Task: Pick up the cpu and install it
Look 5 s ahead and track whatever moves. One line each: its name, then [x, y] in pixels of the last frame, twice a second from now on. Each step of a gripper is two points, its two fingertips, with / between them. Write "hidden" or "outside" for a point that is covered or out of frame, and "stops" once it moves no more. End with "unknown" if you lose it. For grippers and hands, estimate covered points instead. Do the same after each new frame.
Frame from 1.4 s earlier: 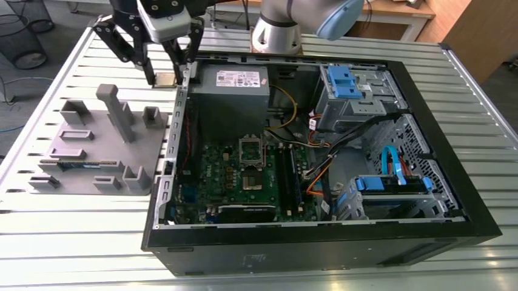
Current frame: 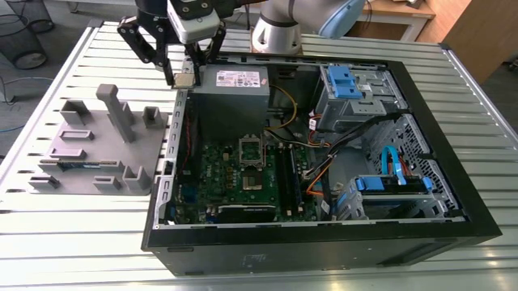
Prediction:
square silver CPU: [184, 80] [190, 80] [197, 80] [203, 81] [210, 81] [218, 81] [226, 82] [235, 82] [241, 83] [247, 83] [253, 83]
gripper: [198, 85]/[174, 86] [204, 86]/[180, 86] [210, 86]/[187, 86] [217, 86]/[193, 86] [223, 86]/[200, 86] [230, 86]/[207, 86] [238, 86]/[215, 87] [246, 86]/[223, 87] [254, 86]/[231, 87] [262, 86]/[239, 87] [269, 87]/[246, 87]

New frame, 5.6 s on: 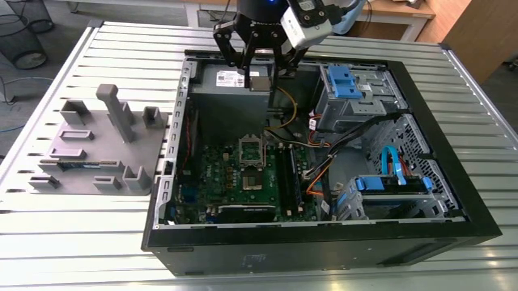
square silver CPU: [260, 83] [260, 84] [260, 85] [260, 88] [260, 90] [260, 92] [261, 94] [261, 97] [261, 98] stops
gripper: [272, 87]/[250, 87] [272, 87]/[250, 87] [273, 88]/[250, 88] [273, 90]/[250, 90] [273, 92]/[250, 93] [273, 95]/[250, 95] [274, 97]/[250, 98] [274, 100]/[250, 100] [274, 102]/[250, 102] stops

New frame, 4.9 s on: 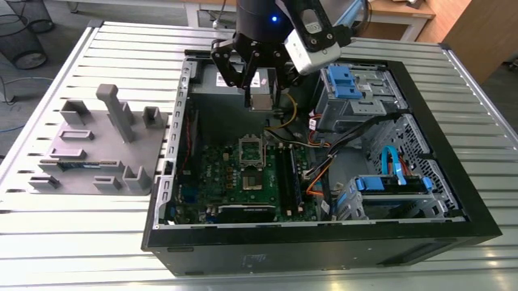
square silver CPU: [261, 102] [261, 103] [261, 103] [261, 105] [261, 107] [261, 109] [261, 111] [261, 113] [261, 115] [260, 118] [260, 120]
gripper: [275, 105]/[250, 106] [275, 106]/[250, 107] [275, 106]/[250, 107] [274, 107]/[250, 108] [274, 109]/[250, 110] [274, 111]/[250, 112] [274, 113]/[250, 114] [273, 115]/[250, 116] [273, 117]/[250, 118] [273, 119]/[250, 120] [273, 122]/[250, 123]

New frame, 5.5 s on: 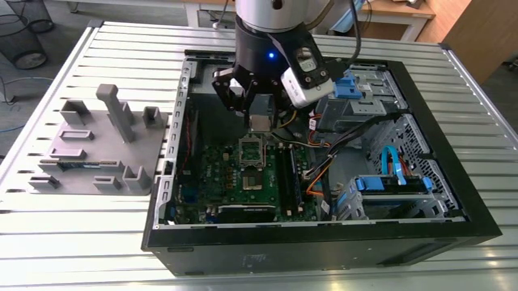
square silver CPU: [260, 123] [260, 126] [260, 128] [260, 130] [260, 131] [260, 132] [259, 132] [259, 134] stops
gripper: [273, 125]/[250, 126] [273, 128]/[250, 129] [273, 131]/[250, 132] [273, 133]/[250, 133] [273, 134]/[250, 135] [273, 135]/[250, 136] [273, 135]/[250, 136] [273, 136]/[250, 137] stops

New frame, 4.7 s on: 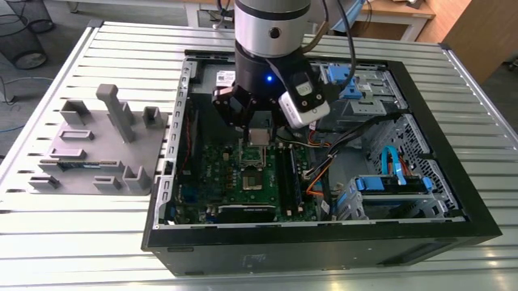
square silver CPU: [259, 137] [259, 137] [259, 138] [259, 138] [258, 140] [258, 140] [258, 140] [258, 143] [258, 145] [257, 147] [257, 150]
gripper: [272, 139]/[250, 140] [272, 140]/[250, 140] [272, 140]/[250, 141] [272, 141]/[250, 141] [272, 142]/[250, 142] [272, 142]/[250, 143] [272, 142]/[250, 143] [272, 145]/[250, 145] [271, 147]/[249, 148] [270, 150]/[249, 151] [270, 152]/[249, 153]

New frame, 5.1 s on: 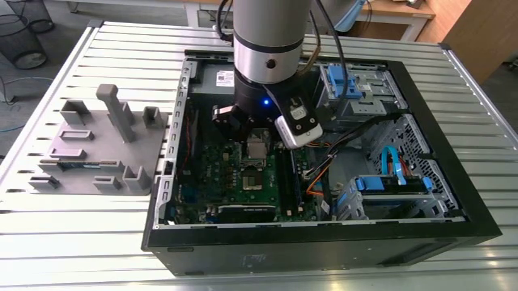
square silver CPU: [257, 150] [256, 152] [256, 153] [256, 154] [256, 155] [256, 157] [256, 157] [255, 159] [255, 162] [255, 165] [254, 168]
gripper: [270, 153]/[249, 153] [270, 154]/[248, 155] [269, 155]/[248, 156] [269, 156]/[248, 157] [269, 158]/[248, 158] [269, 159]/[248, 160] [269, 159]/[248, 160] [269, 161]/[248, 161] [268, 164]/[248, 165] [268, 168]/[248, 169] [268, 171]/[248, 172]

